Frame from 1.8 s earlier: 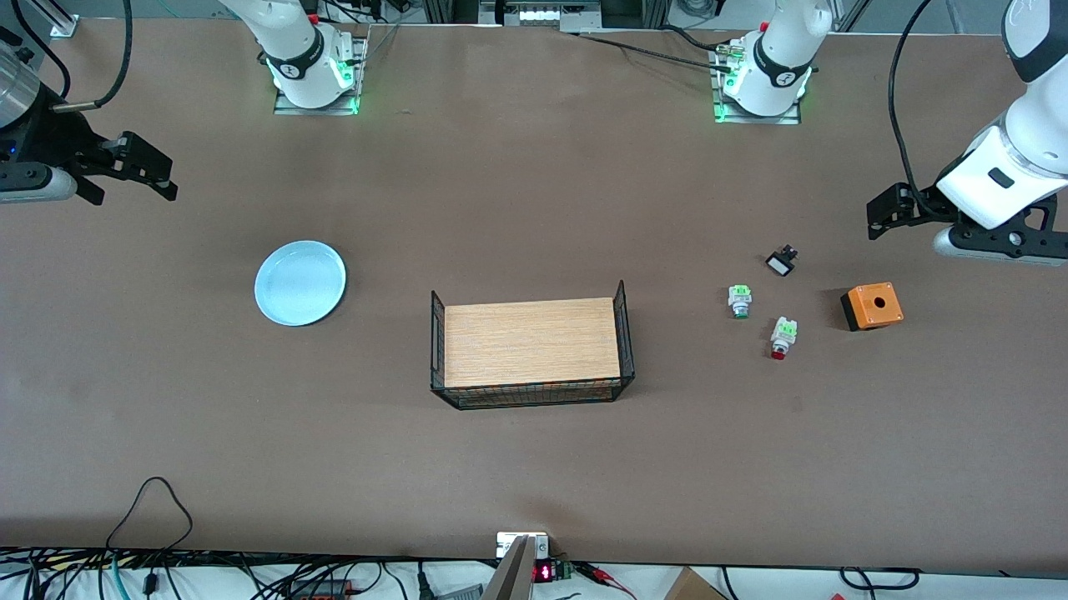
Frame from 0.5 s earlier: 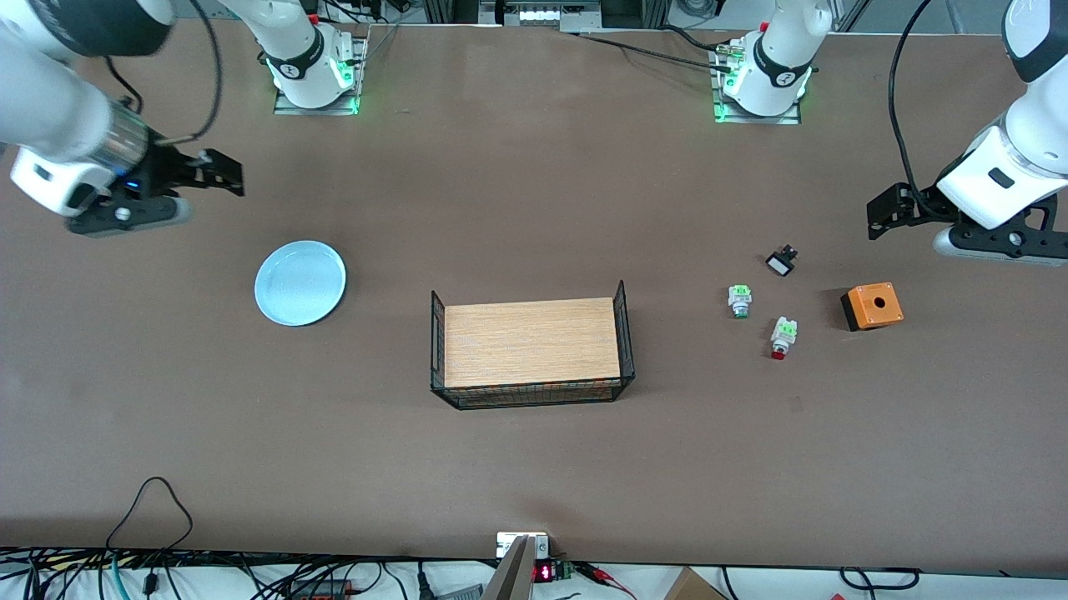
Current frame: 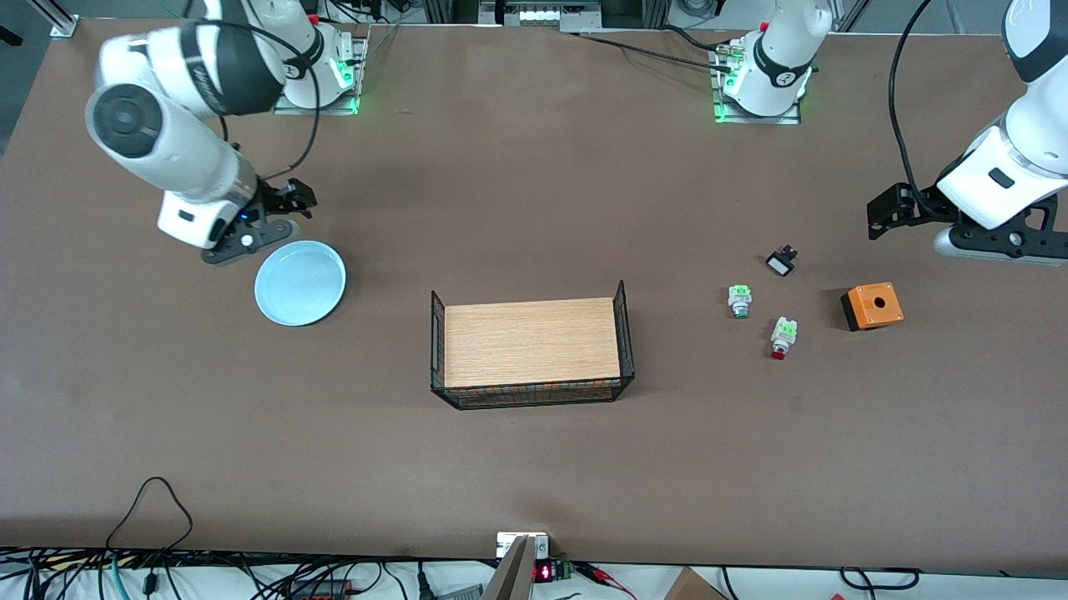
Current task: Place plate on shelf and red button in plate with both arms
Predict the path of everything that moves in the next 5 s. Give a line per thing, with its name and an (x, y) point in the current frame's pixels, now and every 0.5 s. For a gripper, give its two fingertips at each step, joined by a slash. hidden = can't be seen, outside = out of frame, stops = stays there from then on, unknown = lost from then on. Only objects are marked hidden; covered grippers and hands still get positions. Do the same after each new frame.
light blue plate: (300, 282) (300, 282) (300, 282) (300, 288) (302, 301) (298, 299) (355, 290) (443, 295) (500, 311) (528, 324) (527, 330)
robot's left gripper: (872, 235)/(939, 241) (872, 235)/(939, 241) (872, 235)/(939, 241) (872, 235)/(940, 241) (873, 235)/(940, 241) (873, 235)/(940, 241) (873, 235)/(940, 241) (873, 235)/(940, 241) (871, 235)/(939, 241) (863, 234)/(930, 241) (838, 261)/(898, 268)
robot's right gripper: (255, 233)/(305, 215) (291, 258)/(334, 238) (320, 278)/(356, 261) (335, 277)/(348, 271) (337, 276)/(339, 275) (323, 264)/(324, 263) (380, 236)/(381, 235) (461, 243)/(461, 242) (520, 260)/(521, 259) (535, 280)/(535, 279) (534, 288)/(537, 278)

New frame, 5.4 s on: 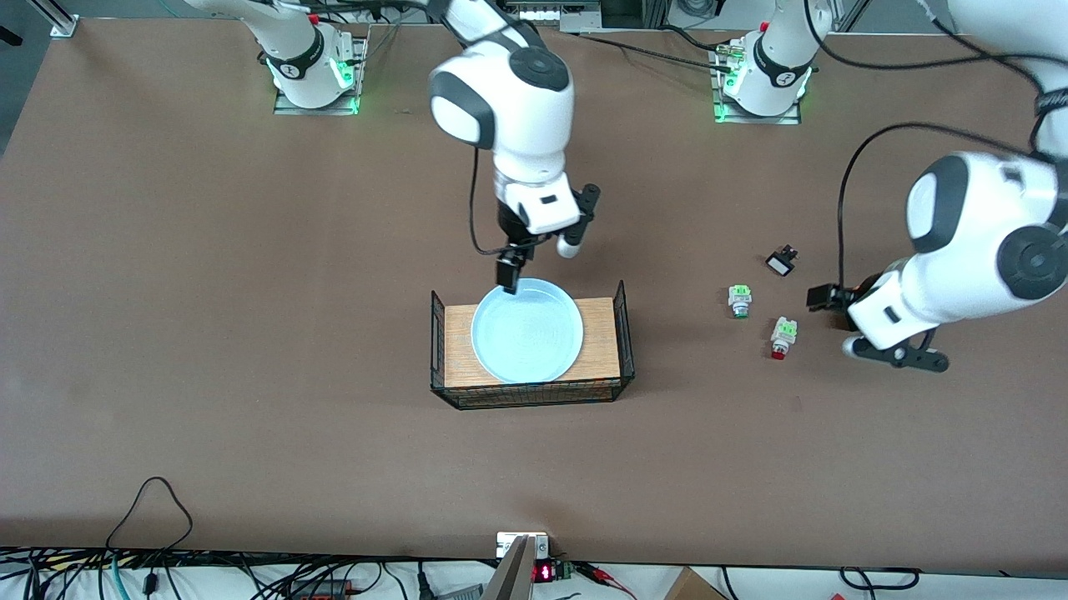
red push button: (783, 338) (783, 338) hidden hidden hidden (761, 312) hidden hidden hidden (536, 328) (536, 328)
robot's left gripper: (811, 308)/(864, 318) (771, 325)/(816, 336) (758, 332)/(792, 344) (764, 336)/(782, 343) (785, 335)/(805, 342) (731, 305)/(754, 311) (609, 262)/(633, 267) (527, 304)/(550, 308) (522, 327)/(544, 330) (514, 325)/(565, 331) (582, 272)/(641, 277)
robot's right gripper: (507, 291)/(523, 260) (364, 278)/(412, 240) (215, 262)/(285, 238) (141, 217)/(210, 207) (122, 179)/(188, 178) (114, 181)/(180, 181) stops

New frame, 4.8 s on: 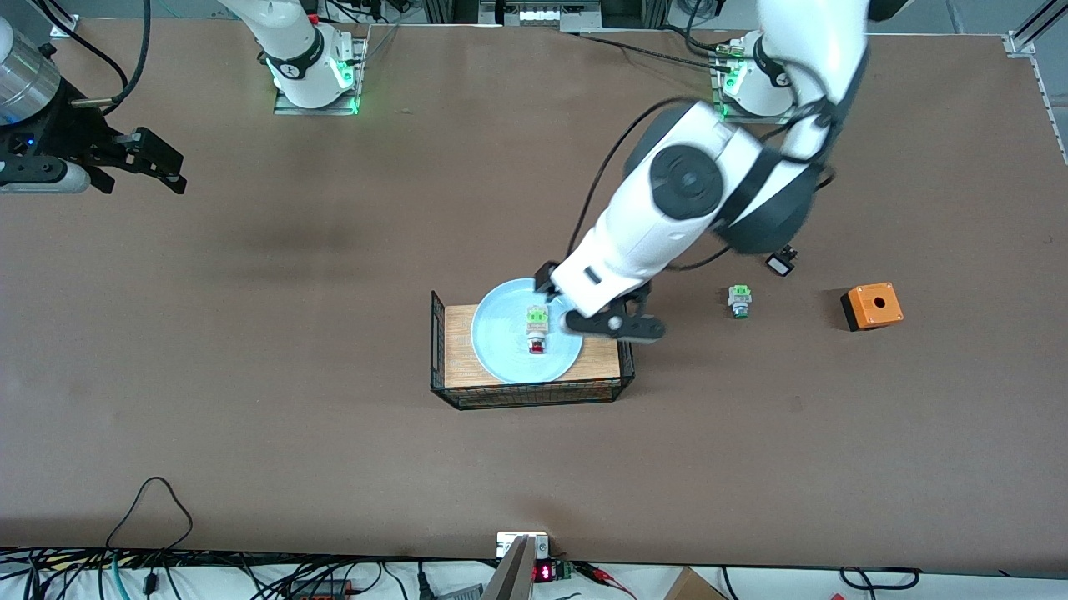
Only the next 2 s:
robot's left gripper: (548, 296)/(604, 302) (672, 252)/(733, 258) (821, 270)/(881, 280) (859, 250)/(926, 261) (864, 229)/(930, 238)

